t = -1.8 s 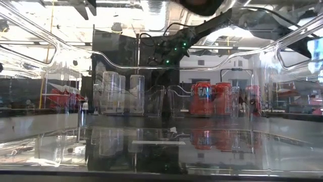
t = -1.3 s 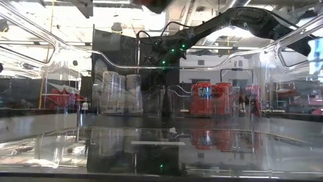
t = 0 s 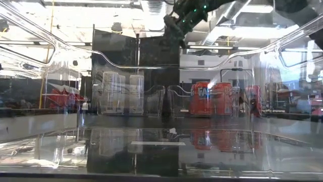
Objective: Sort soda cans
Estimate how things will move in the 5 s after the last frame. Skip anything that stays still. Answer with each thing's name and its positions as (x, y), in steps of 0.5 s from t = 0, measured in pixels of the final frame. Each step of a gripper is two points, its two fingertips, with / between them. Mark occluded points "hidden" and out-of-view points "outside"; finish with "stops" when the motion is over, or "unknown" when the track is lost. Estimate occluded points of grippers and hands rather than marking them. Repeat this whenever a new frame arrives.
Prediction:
slim white can: hidden hidden hidden hidden hidden hidden (101, 48) (113, 58) (127, 71) (130, 85) (132, 92)
robot's left gripper: outside outside outside outside outside outside/(0, 19) (86, 40)/(94, 34) (120, 51)/(125, 47) (124, 64)/(128, 62) (128, 78)/(131, 77) (128, 83)/(132, 82)
robot's right gripper: (158, 45)/(162, 50) (156, 43)/(159, 49) (157, 53)/(160, 59) (157, 56)/(160, 63) (160, 57)/(163, 64) (174, 43)/(177, 51) (183, 23)/(186, 32) (189, 27)/(193, 35) (189, 35)/(194, 43) (187, 32)/(191, 40) (187, 32)/(192, 40)

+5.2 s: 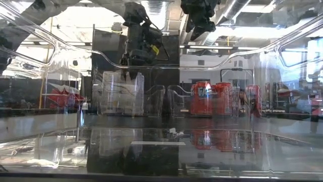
robot's left gripper: (127, 82)/(131, 81) (134, 64)/(139, 61) (130, 31)/(135, 26) (122, 16)/(122, 16) (118, 9)/(118, 9) (109, 17)/(109, 17) (98, 41)/(98, 41) (98, 55)/(98, 55) (98, 55)/(98, 55) (95, 73)/(97, 72) (96, 84)/(103, 82)
robot's right gripper: (187, 32)/(192, 40) (184, 32)/(188, 40) (181, 38)/(181, 39) (163, 62)/(163, 62) (154, 71)/(154, 71) (150, 79)/(150, 79) (149, 89)/(149, 89) (147, 86)/(147, 86) (152, 86)/(152, 86) (168, 49)/(168, 49) (183, 31)/(184, 31)

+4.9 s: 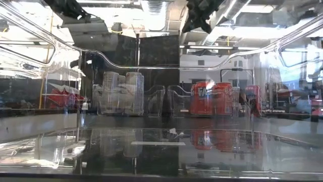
slim white can: (134, 94) (134, 94) (131, 93) (126, 92) stops
clear bin with white cans: (130, 100) (130, 100) (127, 100) (126, 99) (133, 99) (137, 99) stops
robot's left gripper: (96, 82)/(103, 80) (93, 90)/(96, 89) (88, 88)/(89, 87) (87, 86)/(88, 86) (100, 83)/(100, 83) (111, 89)/(111, 89) (112, 78)/(114, 77) (101, 58)/(104, 53) (96, 77)/(101, 72) (96, 90)/(101, 87) (101, 95)/(106, 94)
robot's right gripper: (182, 31)/(182, 32) (185, 32)/(185, 32) (184, 31)/(185, 32) (182, 29)/(183, 30) (178, 27)/(179, 28) (176, 29)/(176, 29) (177, 31)/(178, 32) (194, 42)/(194, 42) (188, 76)/(188, 76) (180, 83)/(180, 83) (179, 82)/(179, 82)

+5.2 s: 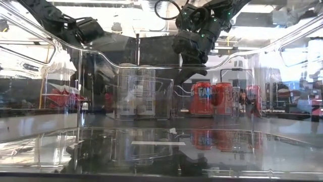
slim white can: (127, 91) (127, 91) (127, 92) (127, 92) (127, 92) (127, 92) (127, 92) (122, 92) (117, 92) (114, 93) (114, 93)
clear bin with white cans: (139, 99) (140, 99) (140, 99) (140, 99) (140, 99) (140, 99) (140, 99) (131, 98) (122, 98) (118, 98) (117, 99)
robot's left gripper: (101, 94)/(106, 93) (104, 87)/(109, 85) (98, 81)/(106, 77) (106, 87)/(115, 82) (111, 84)/(111, 84) (111, 84)/(113, 83) (109, 88)/(111, 87) (113, 88)/(113, 88) (111, 86)/(111, 86) (116, 88)/(116, 88) (113, 84)/(114, 83)
robot's right gripper: (179, 82)/(179, 82) (183, 83)/(183, 83) (183, 78)/(183, 78) (184, 79)/(184, 79) (186, 80)/(186, 80) (187, 81)/(187, 81) (188, 81)/(188, 81) (190, 83)/(190, 83) (190, 83)/(190, 83) (195, 84)/(195, 84) (198, 66)/(198, 67)

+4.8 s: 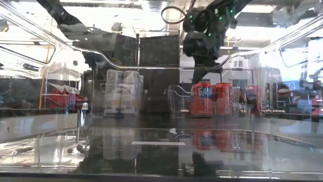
clear bin with orange cans: (203, 101) (203, 101) (203, 101) (204, 101) (205, 100) (210, 99) (215, 98) stops
robot's left gripper: (113, 86)/(113, 86) (111, 85)/(114, 84) (110, 63)/(114, 62) (113, 41)/(117, 38) (117, 43)/(120, 41) (120, 43)/(123, 40) (129, 39)/(131, 35) (154, 42)/(155, 38) (176, 61)/(178, 55) (185, 82)/(189, 77) (183, 90)/(185, 88)
robot's right gripper: (194, 81)/(194, 81) (193, 64)/(195, 66) (177, 82)/(182, 86) (178, 89)/(179, 90) (181, 88)/(181, 89) (204, 78)/(204, 78) (223, 78)/(220, 80) (217, 53)/(213, 65) (213, 24)/(219, 34) (232, 35)/(239, 39) (236, 37)/(241, 40)

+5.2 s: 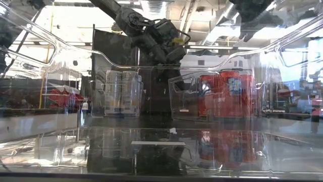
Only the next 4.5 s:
clear bin with orange cans: (216, 98) (211, 97) (208, 97) (208, 97) (208, 97) (207, 97) stops
robot's left gripper: (184, 89)/(185, 89) (174, 94)/(174, 94) (171, 87)/(171, 87) (166, 76)/(166, 76) (157, 58)/(157, 58) (152, 55)/(152, 55) (151, 56)/(151, 56) (150, 56)/(150, 56) (144, 47)/(144, 47) (137, 51)/(138, 49)
robot's right gripper: (239, 39)/(244, 42) (240, 41)/(245, 43) (236, 63)/(240, 64) (228, 80)/(230, 81) (226, 86)/(228, 87) (225, 86)/(225, 86) (213, 84)/(213, 84) (204, 80)/(204, 80) (200, 61)/(204, 65) (224, 79)/(227, 81)

